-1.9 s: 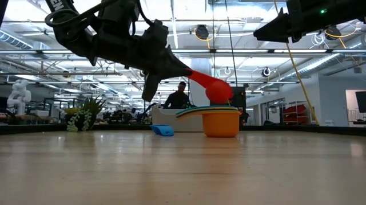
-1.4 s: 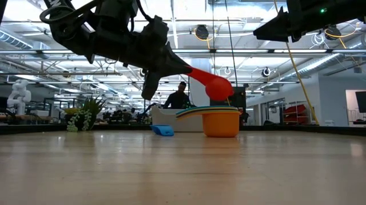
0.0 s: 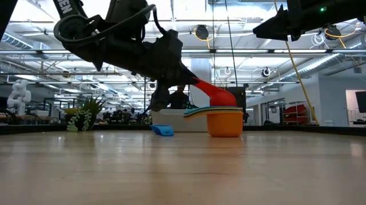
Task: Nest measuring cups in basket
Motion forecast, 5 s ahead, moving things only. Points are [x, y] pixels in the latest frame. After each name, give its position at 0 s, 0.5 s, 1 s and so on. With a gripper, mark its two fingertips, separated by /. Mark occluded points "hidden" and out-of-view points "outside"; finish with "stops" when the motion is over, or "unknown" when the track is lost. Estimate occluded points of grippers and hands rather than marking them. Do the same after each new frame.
red measuring cup: [218, 96] [218, 98] [219, 105] [219, 113] stops
robot's left gripper: [198, 80]/[198, 81] [198, 79]/[198, 82] [195, 88]/[194, 102] [192, 91]/[191, 95] [189, 92]/[200, 84] [192, 112]/[206, 106] [194, 121]/[209, 120] [200, 115]/[206, 115] [188, 111]/[200, 110] [159, 93]/[159, 102] [157, 109]/[145, 126]
robot's right gripper: [254, 30]/[258, 34] [254, 30]/[258, 34] [254, 30]/[258, 34] [254, 30]/[258, 34] [254, 31]/[257, 35] [255, 35]/[257, 38] [255, 33]/[256, 38] [255, 34]/[256, 38] [255, 34]/[256, 39] [256, 37]/[257, 41] [257, 39]/[257, 44]

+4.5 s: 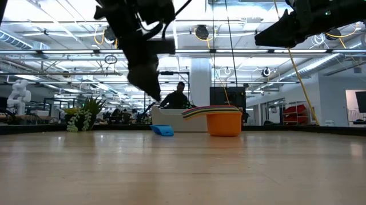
blue measuring cup: [162, 130] [162, 130] [162, 130] [163, 130] [165, 129] [166, 128] [166, 124] [165, 106] [164, 69] [164, 46] hidden
robot's left gripper: [159, 93]/[159, 102] [157, 109]/[145, 126] [162, 116]/[149, 131] [164, 117]/[152, 129] [168, 124]/[158, 136] [167, 129]/[166, 130] [169, 124]/[169, 124] [171, 101]/[170, 101] [164, 63]/[164, 63] [170, 18]/[170, 18] outside
robot's right gripper: [256, 37]/[257, 41] [257, 39]/[257, 44] [257, 39]/[257, 44] [257, 39]/[257, 44] [256, 39]/[257, 44] [257, 39]/[257, 44] [257, 39]/[257, 44] [257, 39]/[257, 44] [250, 39]/[251, 44] [236, 29]/[236, 36] [228, 16]/[227, 24]

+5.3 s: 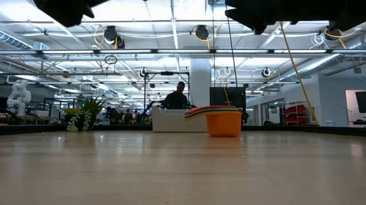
blue measuring cup: hidden hidden hidden hidden hidden hidden [221, 42] [222, 45] [223, 49] [222, 49] [222, 53]
robot's left gripper: outside outside outside outside outside outside [193, 6]/outside [194, 12]/[197, 11] [195, 19]/[201, 18] [207, 32]/[212, 31] [205, 33]/[209, 34]
robot's right gripper: [226, 2]/[226, 13] outside/[223, 4] outside outside outside [226, 29]/[226, 29] [232, 57]/[232, 57] [237, 67]/[237, 67] stops

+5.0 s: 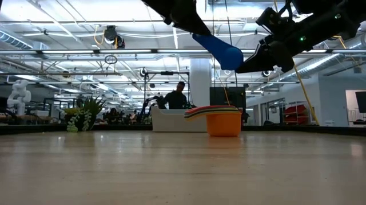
blue measuring cup: [222, 53] [223, 52] [222, 52] [216, 58] [210, 64] [202, 62] [194, 61] [190, 60] [197, 66] [205, 71] [211, 84]
robot's left gripper: [205, 33]/[209, 34] [200, 38]/[202, 40] [201, 35]/[204, 36] [202, 36]/[202, 37] [192, 46]/[192, 46] [174, 56]/[174, 56] [165, 49]/[165, 49] [168, 48]/[168, 48] [176, 44]/[176, 45] [187, 42]/[187, 42] [192, 68]/[192, 68]
robot's right gripper: [238, 70]/[238, 70] [238, 69]/[238, 69] [238, 70]/[238, 70] [238, 70]/[238, 70] [245, 80]/[246, 78] [250, 86]/[251, 82] [251, 82]/[252, 78] [254, 79]/[254, 76] [257, 76]/[258, 73] [264, 66]/[266, 65] [264, 66]/[266, 66]

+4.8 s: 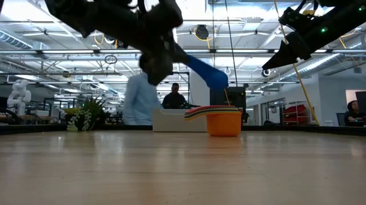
blue measuring cup: [210, 74] [214, 91] [219, 97] [220, 100] [220, 100] [220, 100] [220, 100] [220, 98] [220, 95] [220, 92] [220, 92]
robot's left gripper: [189, 59]/[189, 59] [193, 75]/[193, 76] [199, 81]/[199, 84] [195, 82]/[197, 93] [192, 84]/[192, 90] [191, 75]/[192, 84] [200, 72]/[196, 85] [200, 82]/[199, 84] [203, 70]/[203, 71] [204, 56]/[204, 57] [204, 69]/[204, 70]

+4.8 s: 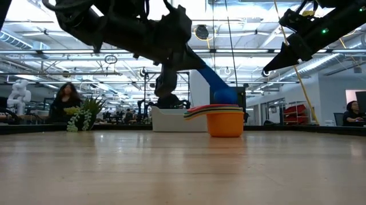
blue measuring cup: [220, 90] [219, 94] [218, 98] [218, 102] [218, 105] [218, 109] stops
robot's left gripper: [204, 65]/[204, 65] [204, 69]/[204, 74] [197, 80]/[197, 90] [180, 77]/[181, 77] [176, 76]/[177, 83] [191, 75]/[203, 82] [192, 89]/[213, 79] [190, 92]/[211, 82] [185, 101]/[204, 99] [184, 108]/[204, 104] [186, 120]/[206, 115]
robot's right gripper: [266, 68]/[267, 67] [265, 68]/[267, 67] [266, 68]/[267, 67] [265, 68]/[267, 67] [265, 67]/[266, 67] [266, 69]/[266, 69] [272, 81]/[271, 81] [274, 82]/[272, 82] [274, 82]/[272, 82] [268, 75]/[266, 75] [267, 73]/[265, 73]

